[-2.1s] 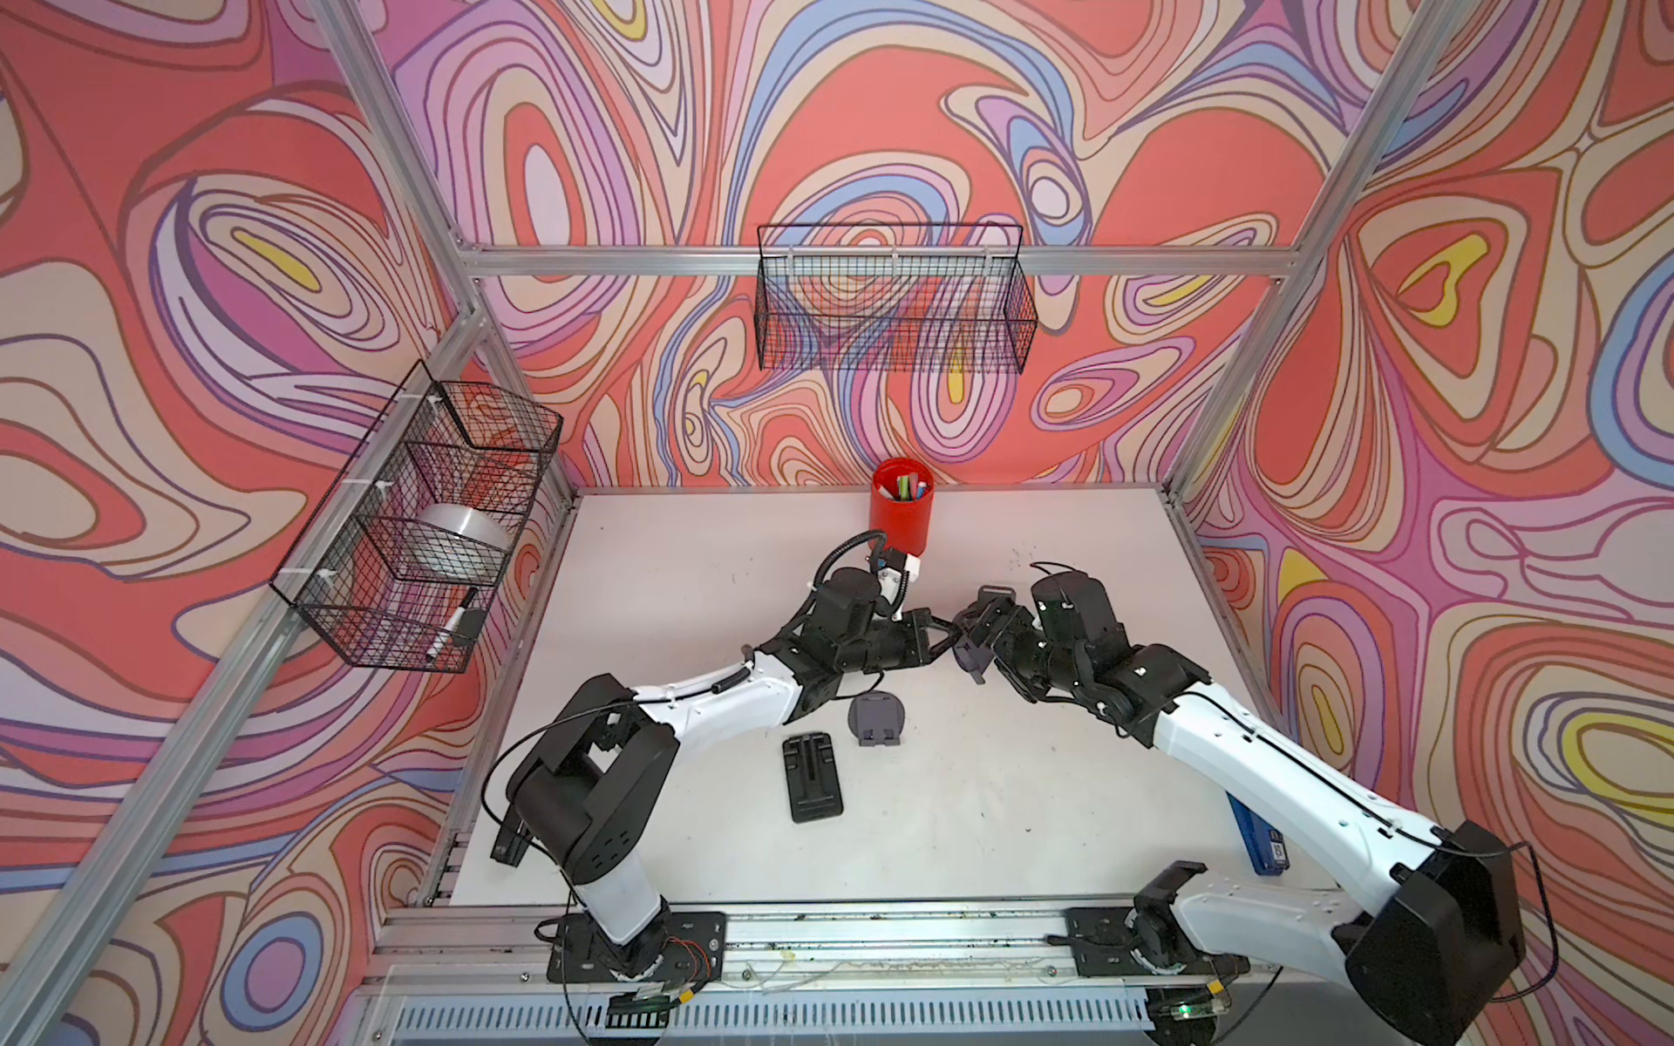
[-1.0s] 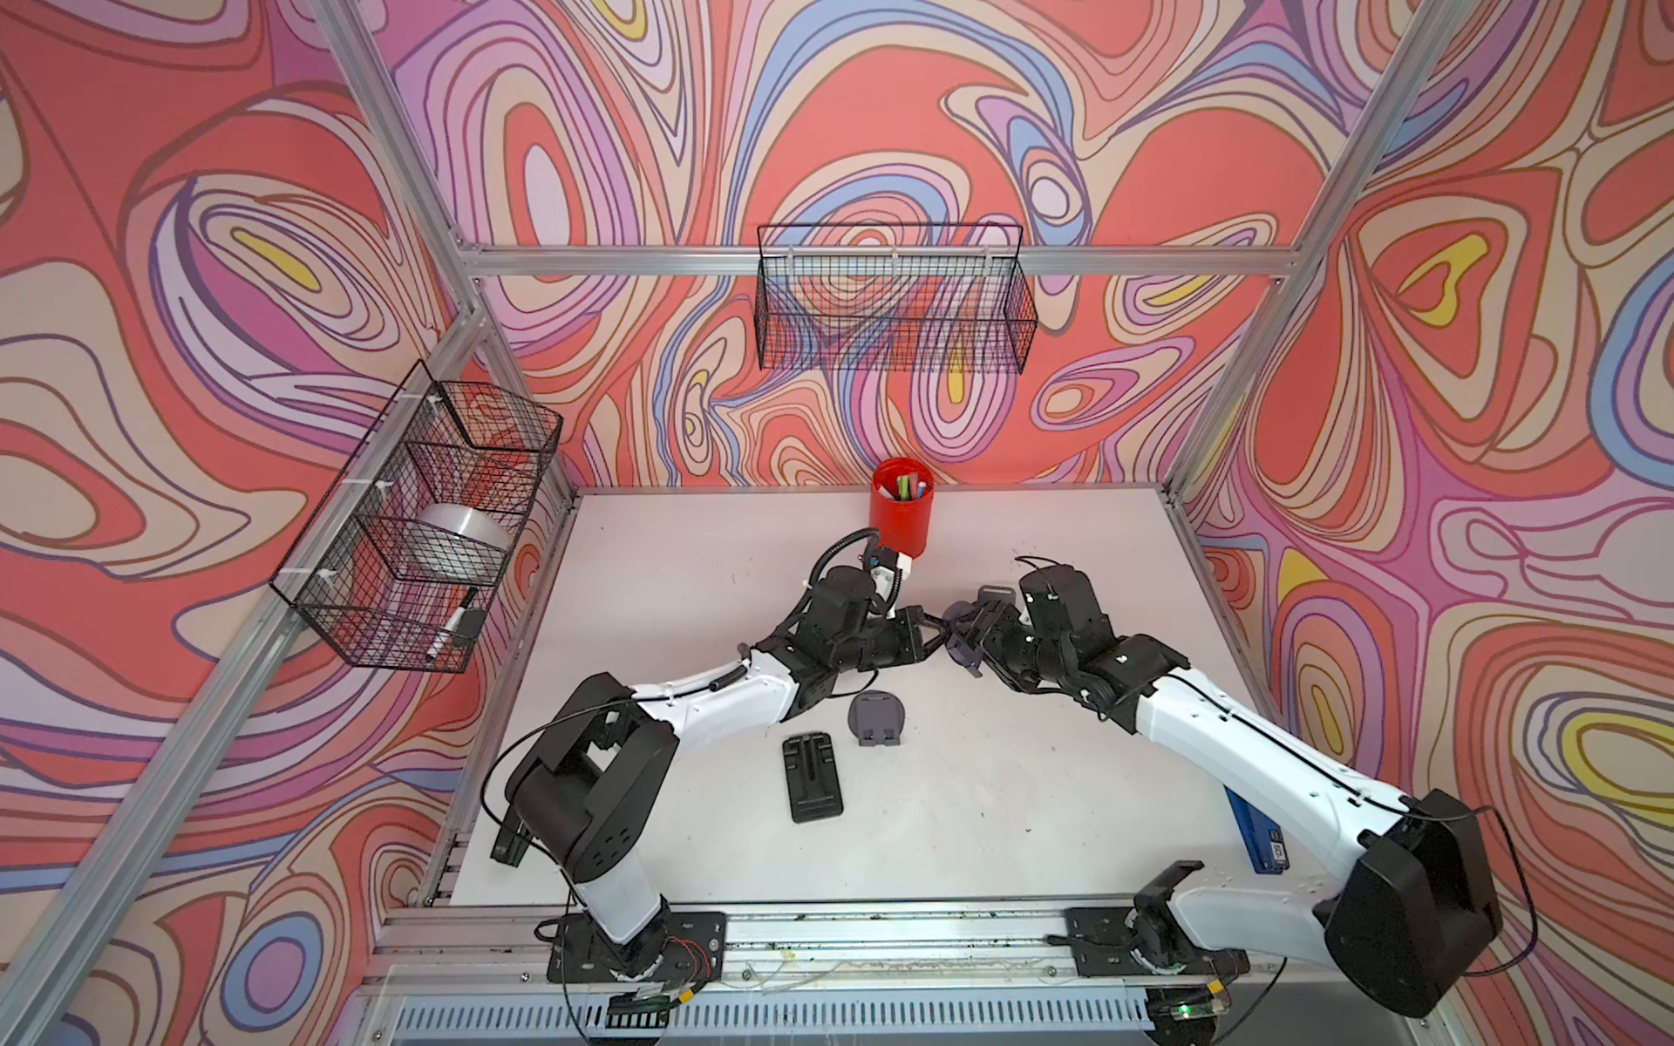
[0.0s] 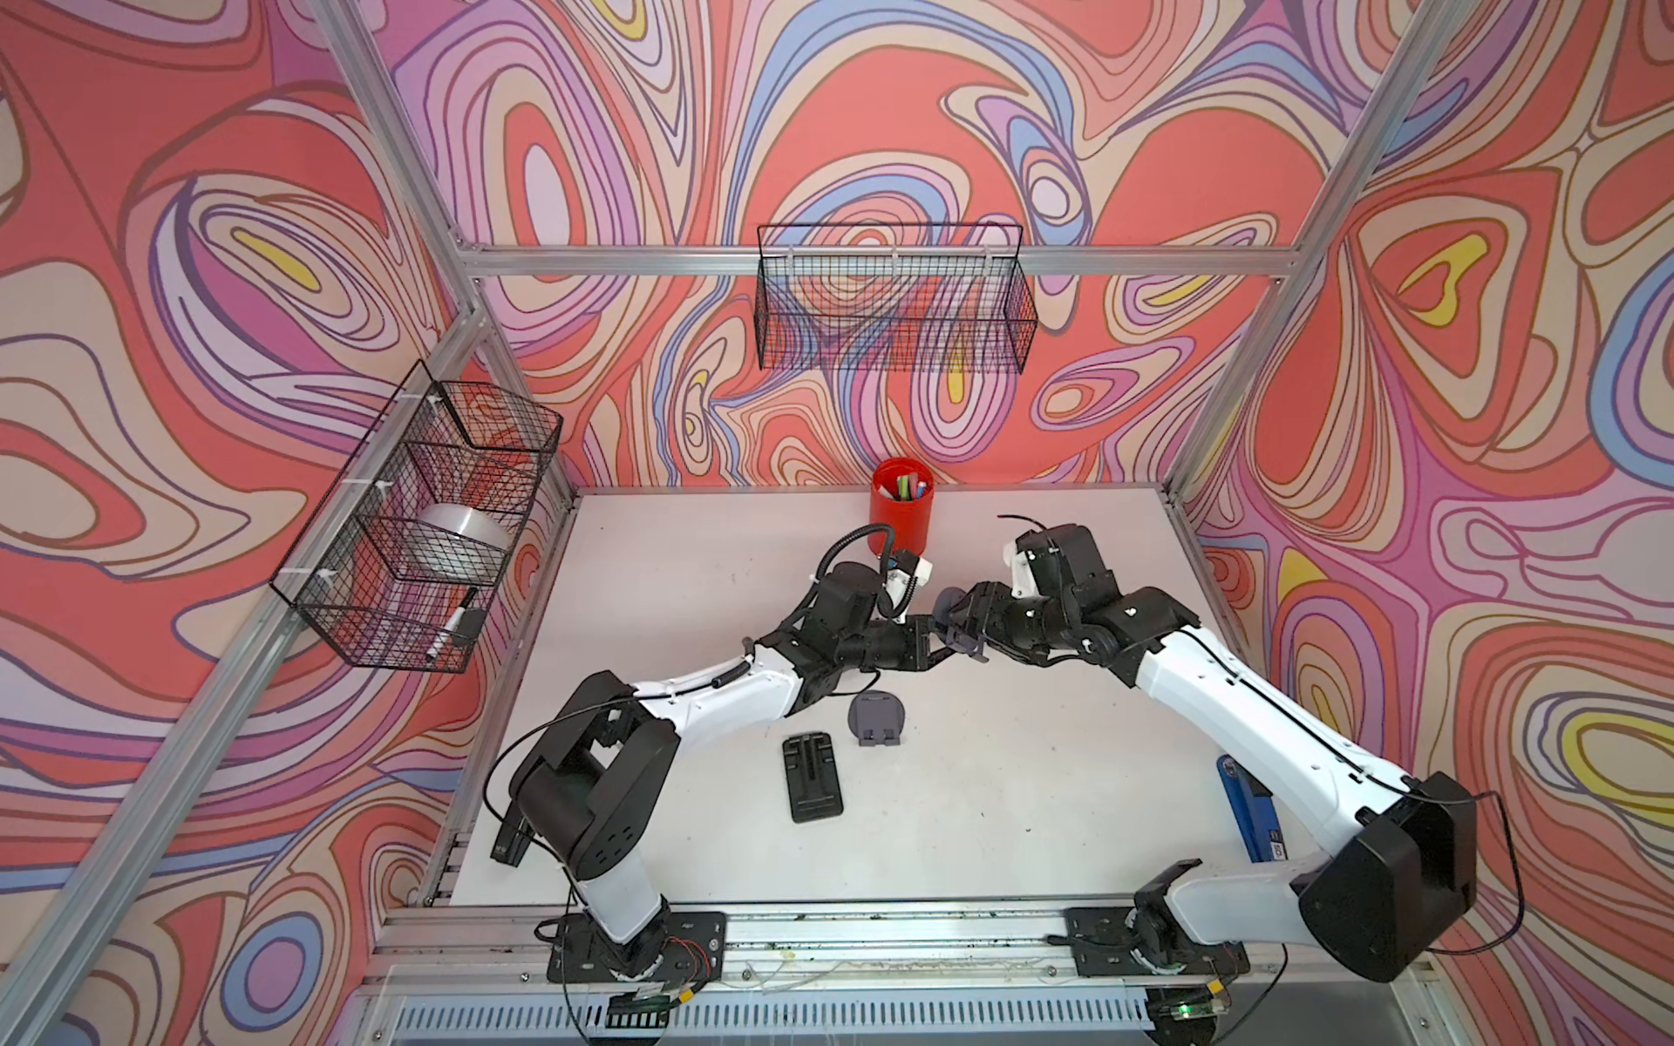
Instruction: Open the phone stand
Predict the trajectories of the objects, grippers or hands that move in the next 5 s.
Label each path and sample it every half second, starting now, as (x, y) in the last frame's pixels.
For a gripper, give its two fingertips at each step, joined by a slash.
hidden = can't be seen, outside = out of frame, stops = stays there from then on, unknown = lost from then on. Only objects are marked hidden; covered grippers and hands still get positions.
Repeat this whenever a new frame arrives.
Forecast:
grey folding phone stand: (957, 622) (958, 617) (960, 617) (960, 617) (960, 617) (960, 617) (960, 615) (961, 613) (969, 600) (976, 585) (976, 585)
robot's left gripper: (963, 643)/(963, 643) (960, 640)/(961, 641) (950, 639)/(951, 639) (942, 636)/(951, 639) (942, 633)/(953, 635) (942, 624)/(958, 626) (954, 621)/(960, 622) (957, 617)/(958, 617) (973, 604)/(973, 605) (975, 583)/(975, 583) (974, 583)/(974, 583)
robot's right gripper: (947, 617)/(978, 632) (950, 619)/(982, 630) (953, 620)/(984, 629) (952, 618)/(982, 627) (953, 620)/(983, 628) (952, 622)/(982, 630) (950, 623)/(980, 632) (948, 617)/(978, 627) (952, 602)/(994, 613) (988, 560)/(1001, 566) (984, 556)/(993, 562)

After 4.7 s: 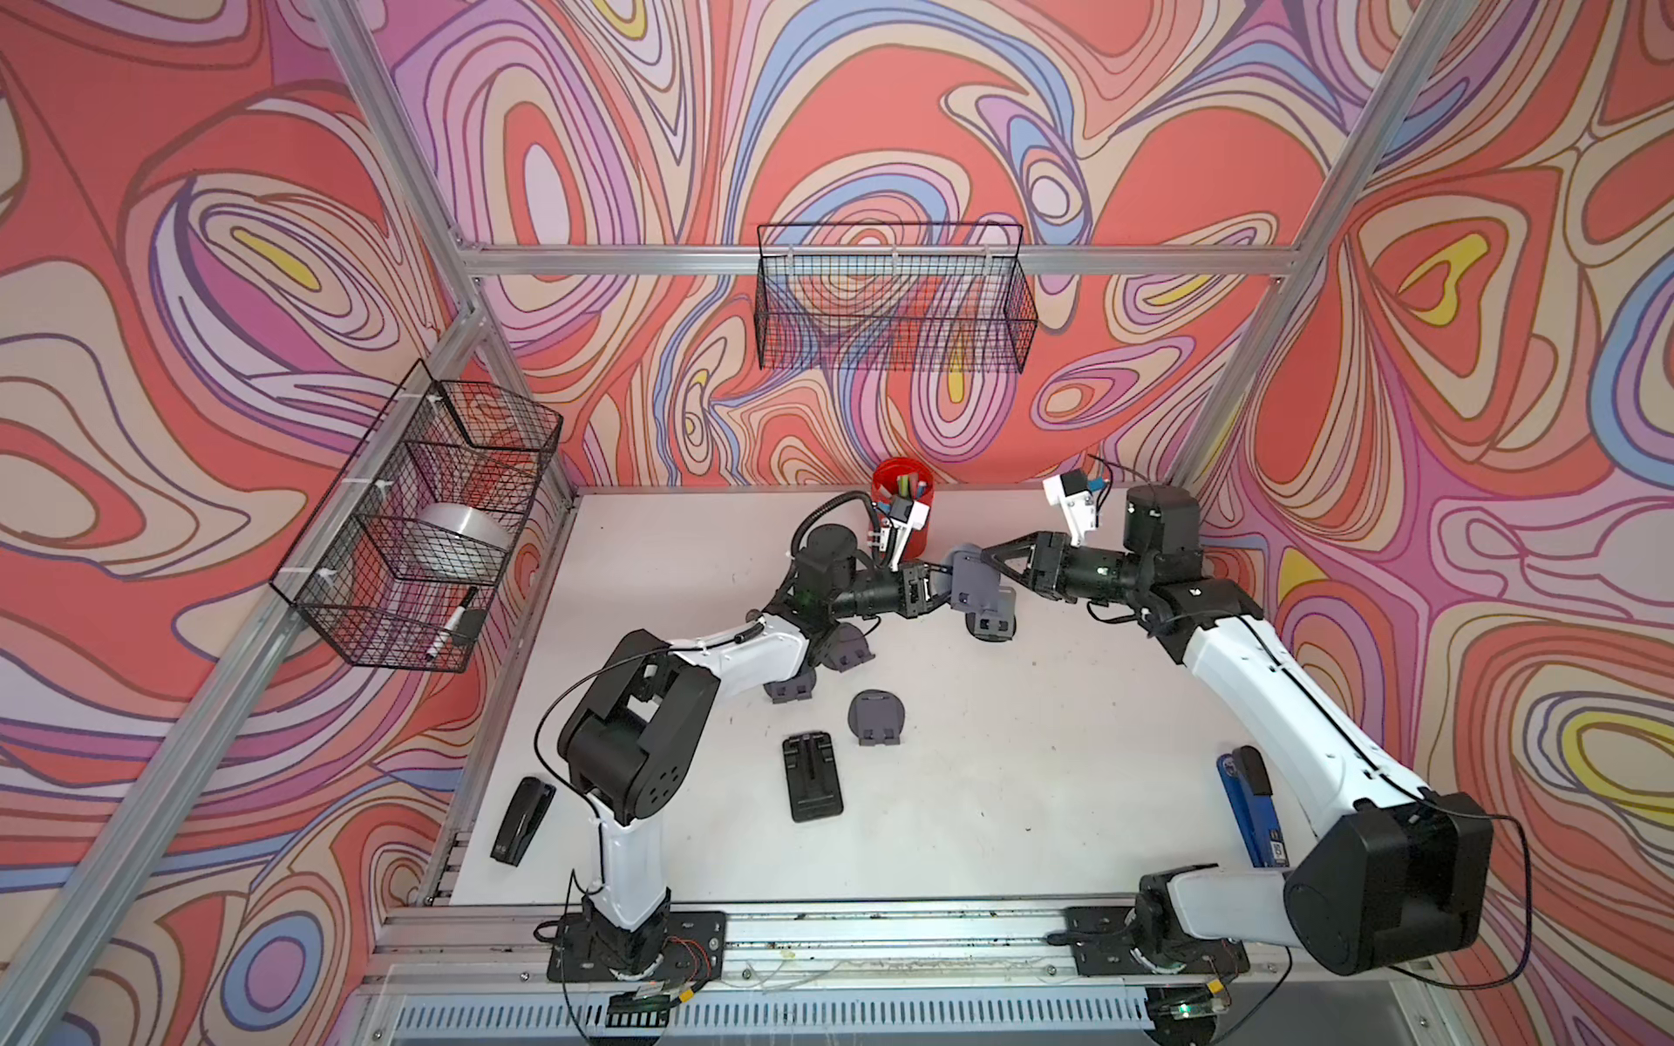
grey folding phone stand: (976, 583) (976, 586) (976, 588) (976, 588) (975, 589) (971, 594) (965, 602) (955, 610) (950, 619) stops
robot's left gripper: (974, 582)/(975, 582) (973, 584)/(974, 584) (974, 587)/(974, 587) (976, 587)/(977, 588) (976, 587)/(976, 587) (970, 592)/(971, 592) (966, 597)/(967, 597) (962, 602)/(962, 602) (959, 607)/(959, 607) stops
robot's right gripper: (982, 555)/(992, 561) (992, 560)/(1002, 565) (990, 572)/(998, 576) (988, 569)/(992, 570) (982, 567)/(985, 568) (976, 571)/(977, 571) (973, 576)/(973, 576) (965, 586)/(965, 586) (932, 621)/(938, 614) (932, 630)/(938, 623) (932, 630)/(933, 629)

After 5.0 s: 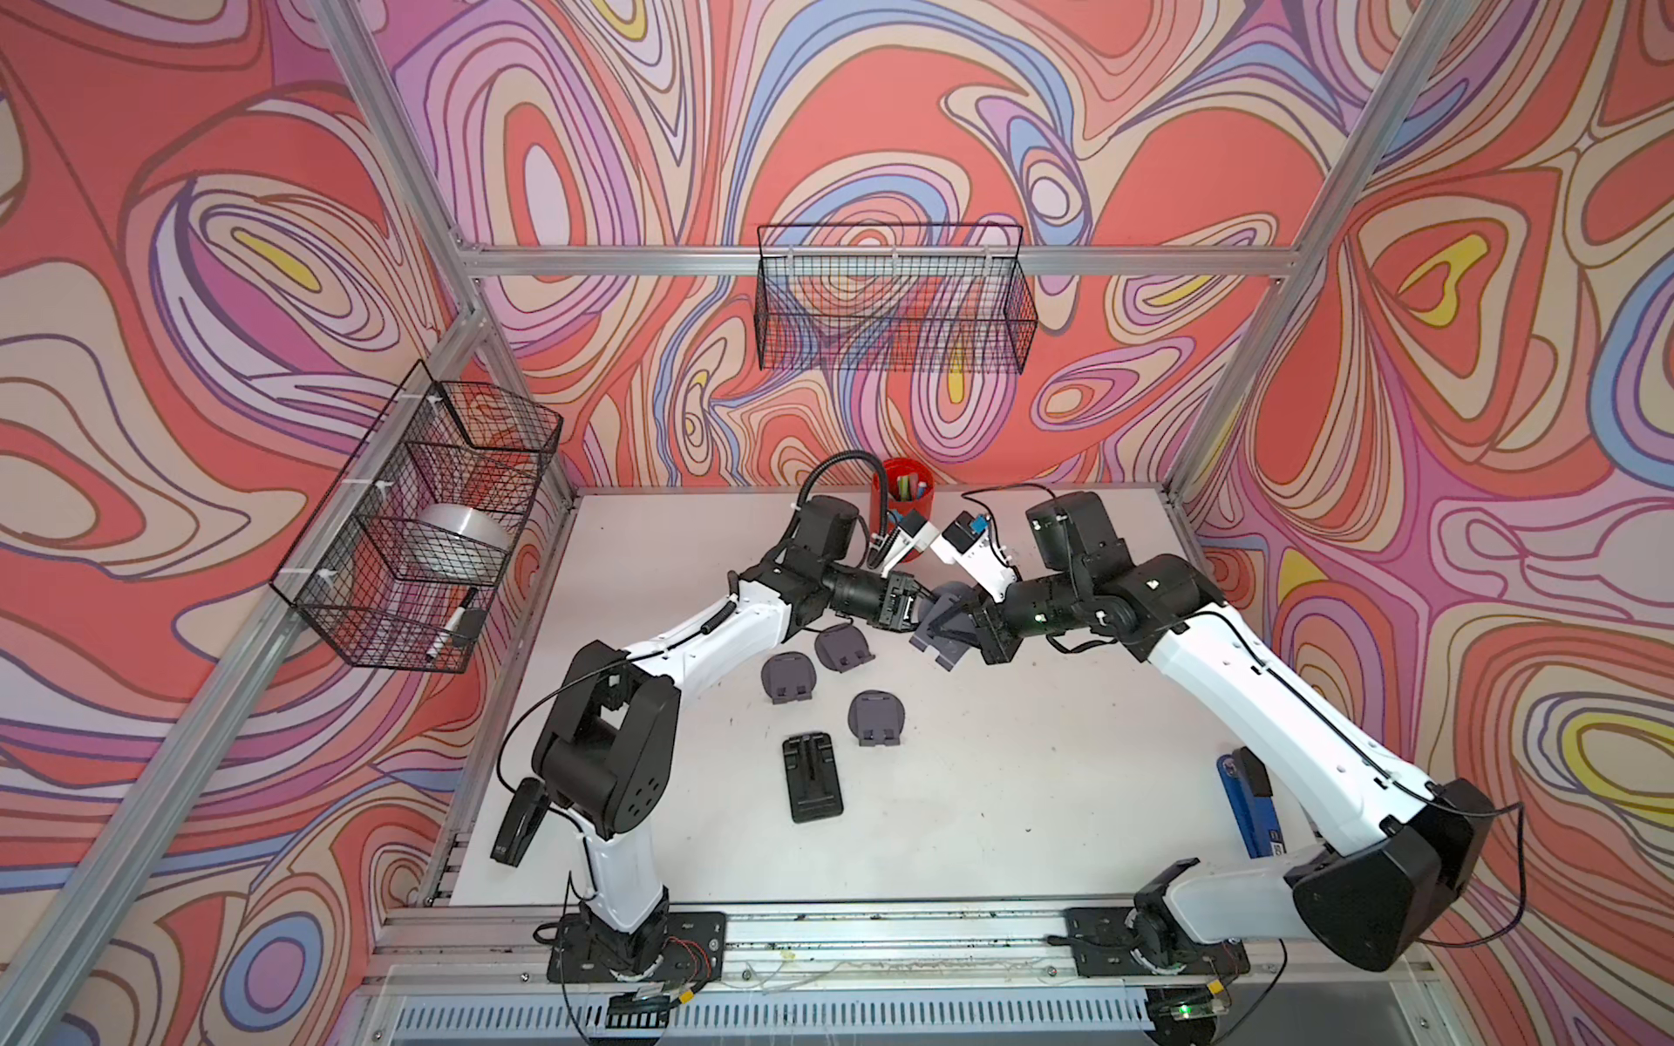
grey folding phone stand: (949, 625) (945, 618) (947, 601) (934, 598) stops
robot's left gripper: (956, 619)/(956, 619) (949, 613)/(950, 613) (951, 601)/(952, 601) (928, 592)/(928, 592) (922, 598)/(923, 597) (925, 598)/(925, 597) (926, 602)/(929, 600) (917, 605)/(926, 599) (899, 605)/(910, 599) (892, 572)/(905, 565) (790, 581)/(811, 573)
robot's right gripper: (932, 630)/(933, 629) (930, 638)/(942, 625) (943, 621)/(978, 598) (970, 609)/(1011, 591) (973, 610)/(1014, 593) (976, 611)/(1017, 595) (975, 609)/(1016, 594) (973, 609)/(1013, 594) (968, 608)/(1007, 593) (958, 618)/(998, 607) (886, 674)/(932, 658)

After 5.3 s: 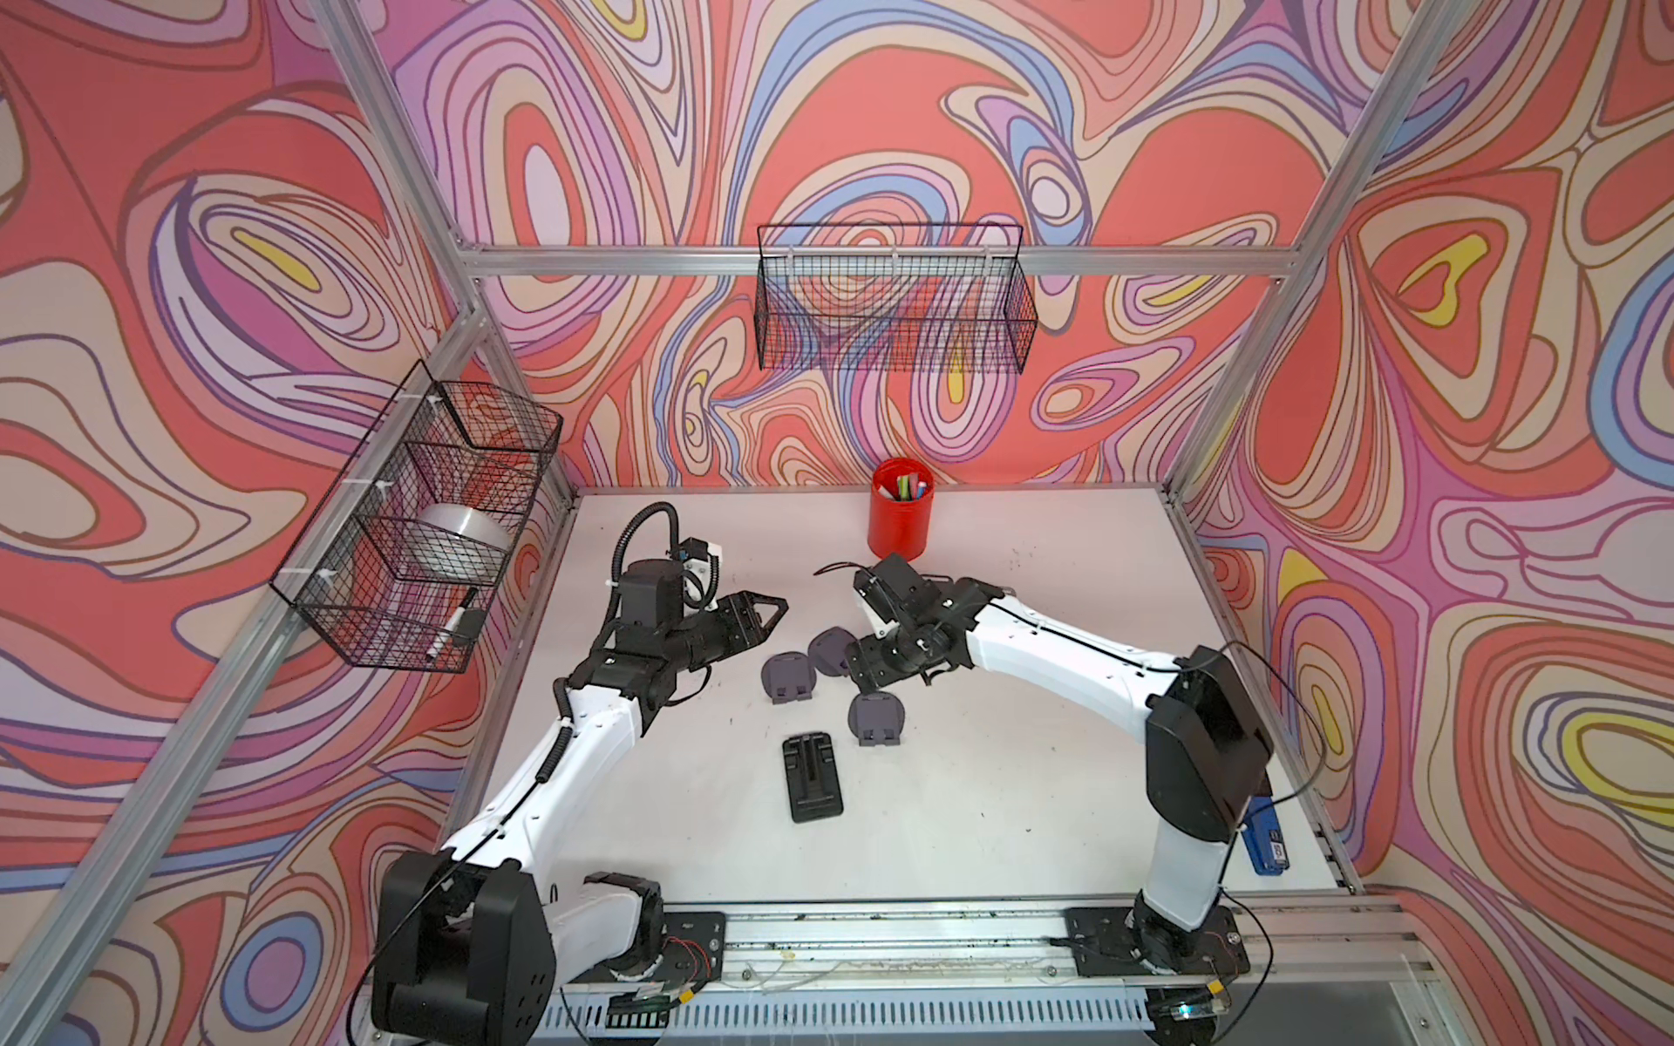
grey folding phone stand: (840, 649) (840, 649) (840, 649) (839, 648) (838, 645) (846, 641) (858, 632) (864, 622) stops
robot's left gripper: (760, 617)/(782, 607) (748, 631)/(769, 621) (749, 639)/(769, 629) (750, 639)/(770, 628) (750, 641)/(770, 630) (760, 648)/(778, 636) (810, 641)/(827, 630) (839, 634)/(851, 626) (857, 621)/(858, 621) stops
robot's right gripper: (853, 674)/(900, 655) (826, 664)/(872, 638) (826, 665)/(868, 638) (826, 667)/(864, 644) (829, 659)/(857, 642) (838, 667)/(867, 650) (851, 635)/(884, 620) stops

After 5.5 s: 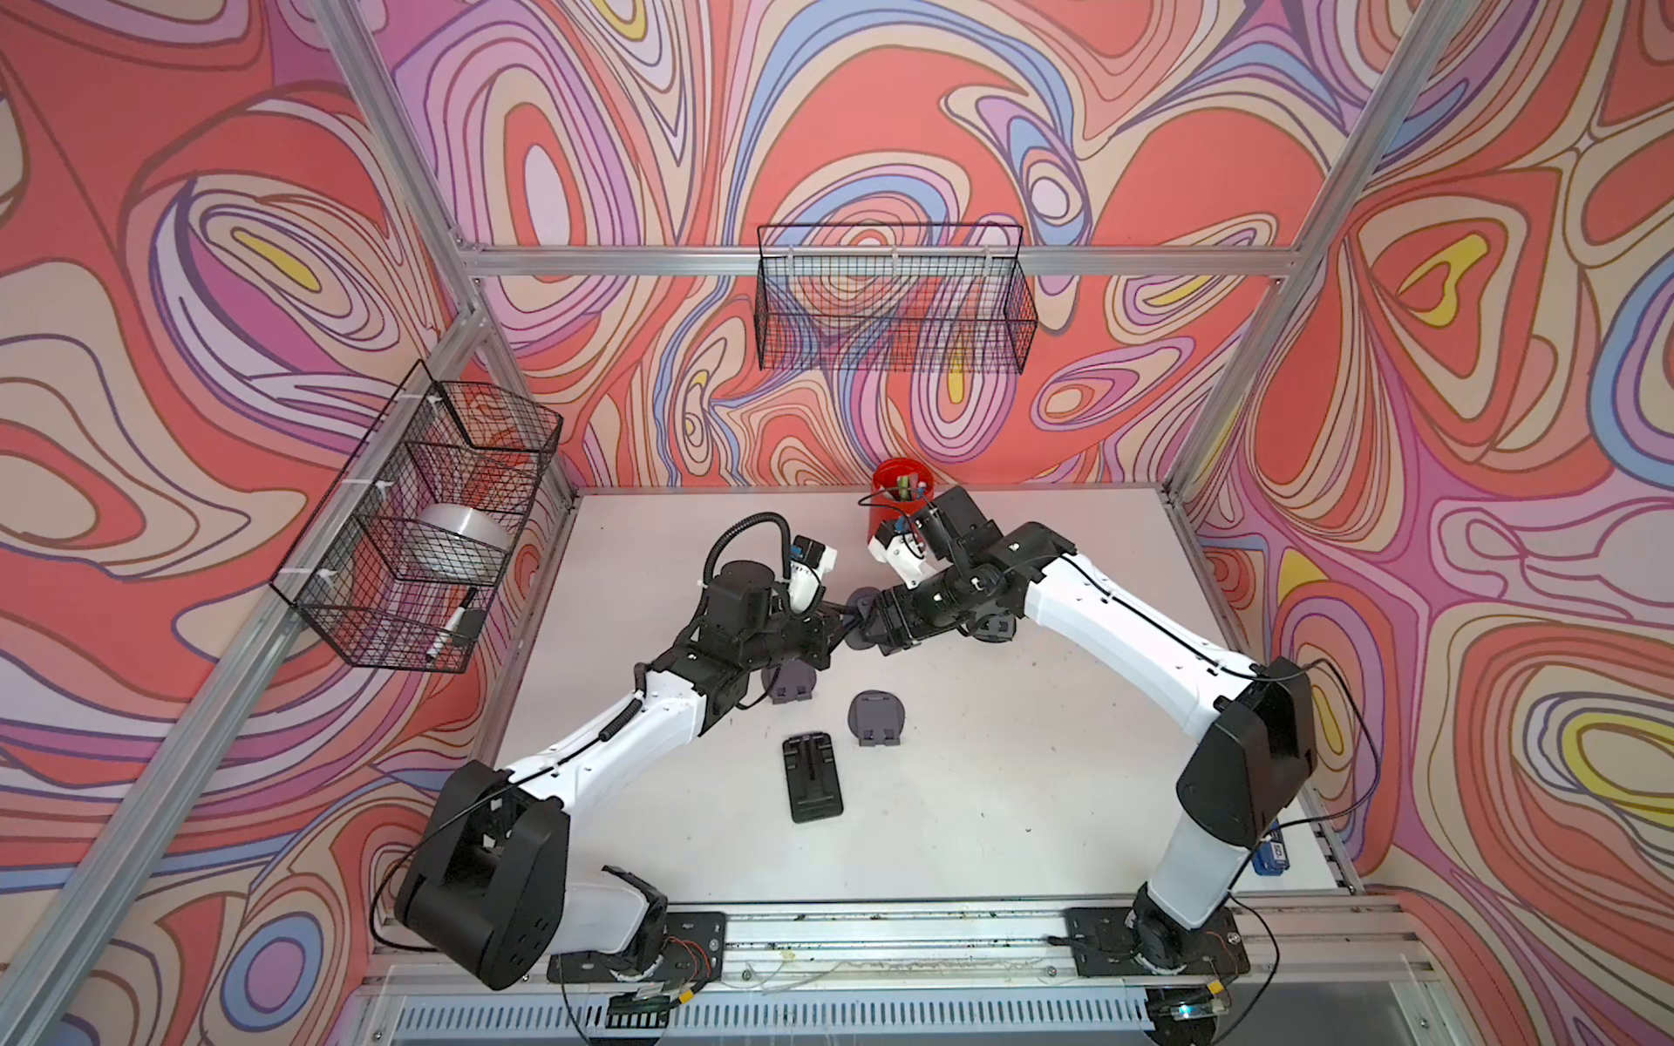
grey folding phone stand: (871, 617) (877, 613) (884, 605) (884, 602) (882, 601) (878, 603) (876, 598) (881, 592) (894, 593) (907, 595) (916, 597)
robot's left gripper: (856, 614)/(856, 614) (864, 610)/(865, 611) (872, 620)/(885, 625) (877, 620)/(888, 623) (873, 618)/(888, 621) (876, 607)/(886, 609) (881, 606)/(883, 606) (884, 590)/(885, 590) (911, 597)/(911, 598) stops
robot's right gripper: (865, 635)/(895, 627) (876, 631)/(906, 623) (883, 623)/(913, 615) (883, 619)/(914, 611) (881, 618)/(910, 609) (877, 621)/(907, 612) (871, 618)/(903, 610) (895, 602)/(928, 593) (931, 569)/(940, 569) (924, 578)/(930, 577) (924, 579)/(927, 578)

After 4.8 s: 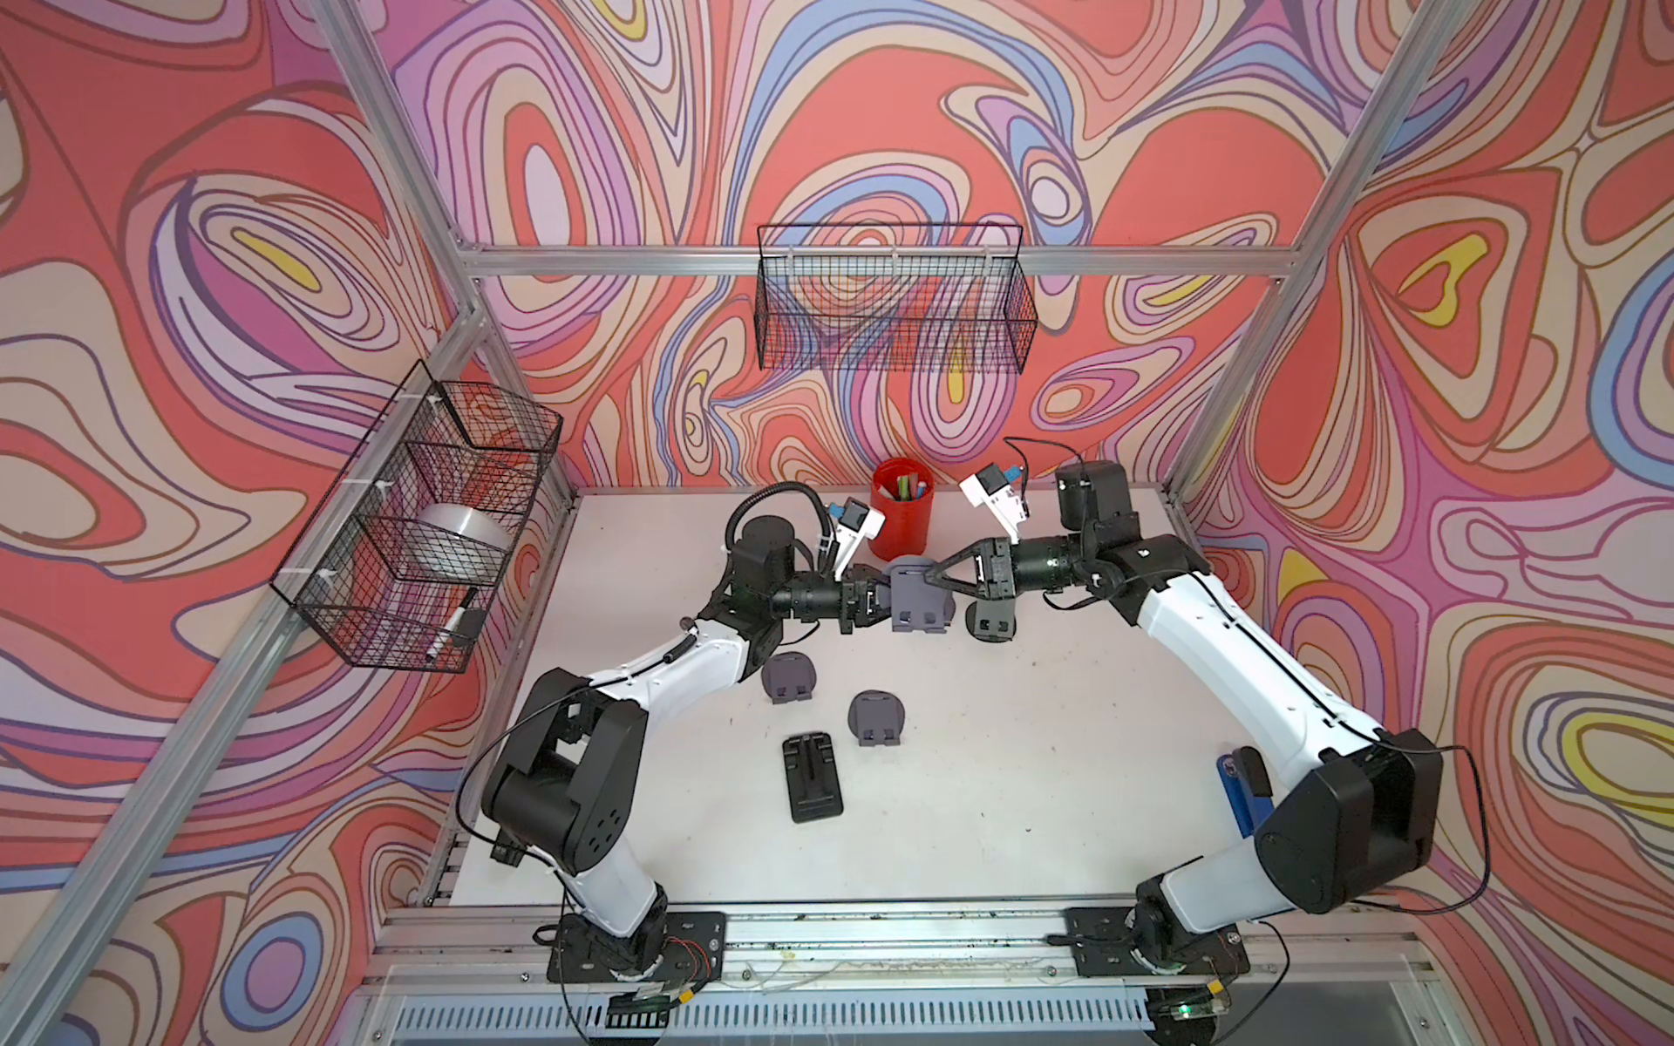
grey folding phone stand: (916, 596) (916, 599) (917, 601) (920, 601) (916, 597) (916, 594) (916, 594) (916, 594) (910, 586) (882, 596) (876, 601)
robot's left gripper: (922, 596)/(923, 597) (924, 593)/(924, 593) (926, 597)/(926, 597) (930, 602)/(931, 602) (925, 600)/(926, 600) (927, 596)/(927, 596) (927, 598)/(927, 598) (927, 599)/(927, 598) (916, 590)/(917, 589) (881, 599)/(882, 599) (873, 605)/(874, 605)
robot's right gripper: (925, 577)/(929, 576) (924, 578)/(925, 578) (929, 583)/(930, 583) (935, 585)/(935, 584) (917, 598)/(922, 592) (916, 597)/(917, 595) (917, 599)/(917, 597) (917, 599)/(917, 598) (916, 614)/(939, 582) (939, 603)/(972, 574) (940, 605)/(974, 578)

